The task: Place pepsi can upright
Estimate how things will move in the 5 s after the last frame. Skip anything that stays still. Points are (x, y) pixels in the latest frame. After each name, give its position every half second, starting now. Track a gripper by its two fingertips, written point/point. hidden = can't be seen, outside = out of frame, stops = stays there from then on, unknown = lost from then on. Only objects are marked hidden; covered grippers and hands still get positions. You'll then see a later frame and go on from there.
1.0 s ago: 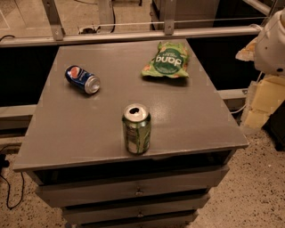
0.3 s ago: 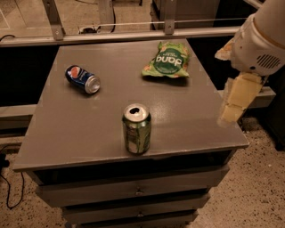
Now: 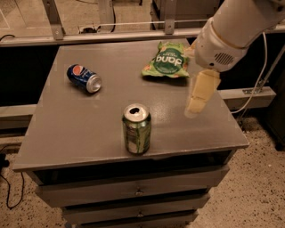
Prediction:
robot gripper with yellow fingers: (190, 116)/(183, 53) (160, 103)/(156, 45) (130, 90)/(128, 38) (112, 89)/(115, 40) (91, 90)/(100, 42) (79, 92)/(92, 47) (68, 94)/(83, 51) (60, 96)/(80, 57) (59, 98)/(85, 65) (65, 94)/(81, 68) (70, 89)/(84, 65)

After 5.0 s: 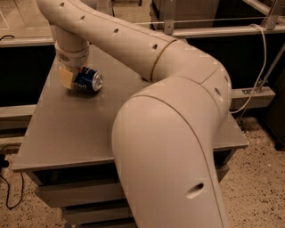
blue pepsi can: (84, 78) (90, 69) (101, 60) (122, 61) (142, 64) (155, 71) (162, 77) (167, 82) (169, 88) stops
robot gripper with yellow fingers: (70, 89)/(84, 65) (74, 78)/(86, 56) (84, 68)/(93, 47) (106, 67)/(114, 44) (126, 69)/(136, 45) (142, 73)/(151, 52) (151, 76)/(159, 58) (158, 80)/(165, 63) (161, 86)/(167, 69) (162, 89)/(169, 70) (176, 96)/(173, 62)

